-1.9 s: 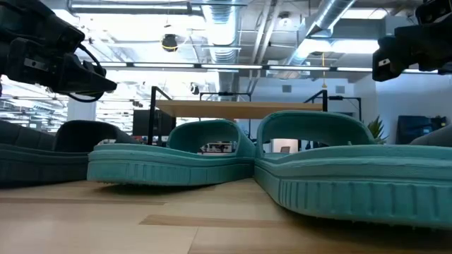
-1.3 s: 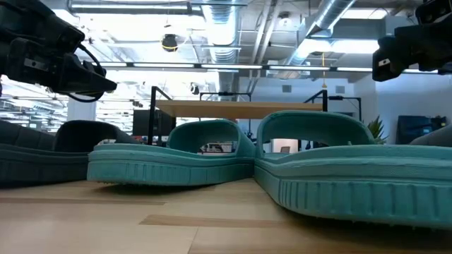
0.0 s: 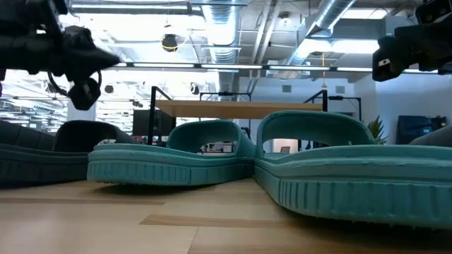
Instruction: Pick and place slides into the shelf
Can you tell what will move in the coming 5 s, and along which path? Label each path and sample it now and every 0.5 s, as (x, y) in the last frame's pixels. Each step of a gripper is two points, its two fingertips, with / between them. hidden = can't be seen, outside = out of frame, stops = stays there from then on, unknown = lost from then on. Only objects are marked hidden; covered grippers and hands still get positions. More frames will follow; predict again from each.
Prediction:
robot's left gripper: (120, 64)/(120, 64) (126, 31)/(126, 31) (130, 58)/(130, 58) (125, 90)/(125, 90) (123, 40)/(123, 40) (115, 4)/(115, 4) outside (168, 18)/(168, 18) (204, 70)/(202, 70) (215, 94)/(210, 100) (206, 96)/(202, 104)
robot's right gripper: (396, 32)/(379, 40) (394, 1)/(378, 16) outside outside outside outside outside outside outside outside outside

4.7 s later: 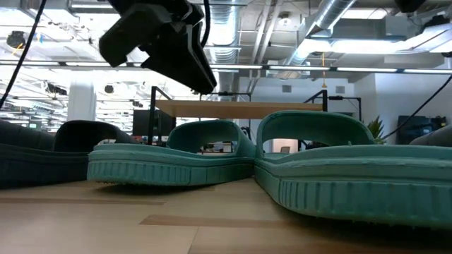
teal slide sandal: (174, 155) (174, 155) (174, 155) (189, 127) (207, 73) (207, 42) (204, 61) (219, 77) (208, 80) (198, 80) (193, 82)
robot's left gripper: (213, 85)/(210, 92) (201, 105)/(198, 113) (211, 126)/(209, 135) (215, 121)/(215, 122) (217, 77)/(217, 77) (211, 25)/(211, 25) (210, 55)/(210, 55) (221, 66)/(221, 66) (213, 72)/(213, 72) (202, 76)/(202, 76) (196, 80)/(196, 80)

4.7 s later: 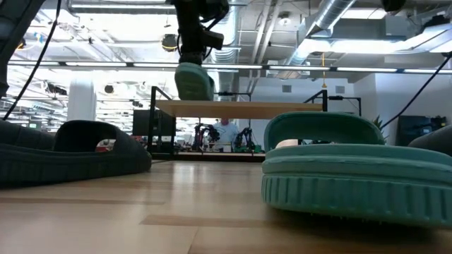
teal slide sandal: (194, 83) (191, 81) (189, 83) (187, 85) (188, 86) stops
robot's left gripper: (199, 78)/(199, 78) (195, 81)/(195, 81) (193, 83)/(193, 83) (195, 84)/(194, 85) (193, 85)/(193, 85) stops

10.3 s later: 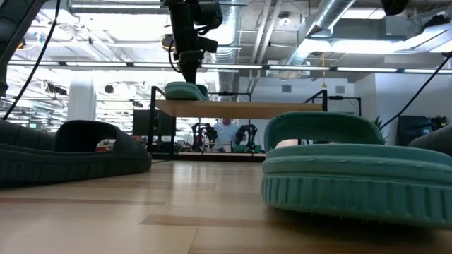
robot's left gripper: (191, 86)/(193, 88) (194, 84)/(196, 86) (192, 79)/(193, 81) (193, 47)/(194, 43) outside outside outside outside outside stops
robot's right gripper: outside outside outside outside outside outside outside/(297, 15) (307, 78)/(311, 80) (330, 91)/(330, 88) (306, 97)/(305, 92) (309, 112)/(307, 105)

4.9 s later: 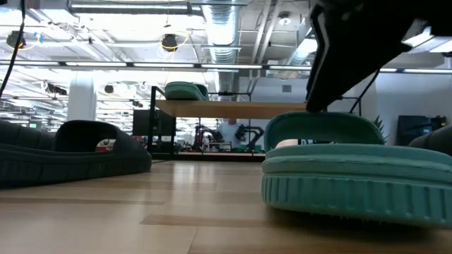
teal slide sandal: (356, 170) (356, 170) (356, 171) (360, 162) (360, 140) (326, 60) (275, 32) (259, 41) (243, 50) (232, 60) (230, 67)
robot's right gripper: (310, 111)/(307, 104) (298, 115)/(295, 107) (317, 135)/(311, 126) (320, 139)/(318, 131) (313, 130)/(313, 130) (294, 84)/(294, 84) (264, 41)/(264, 41) (246, 39)/(246, 39) (240, 50)/(240, 50) (236, 56)/(236, 55) (230, 66)/(230, 66)

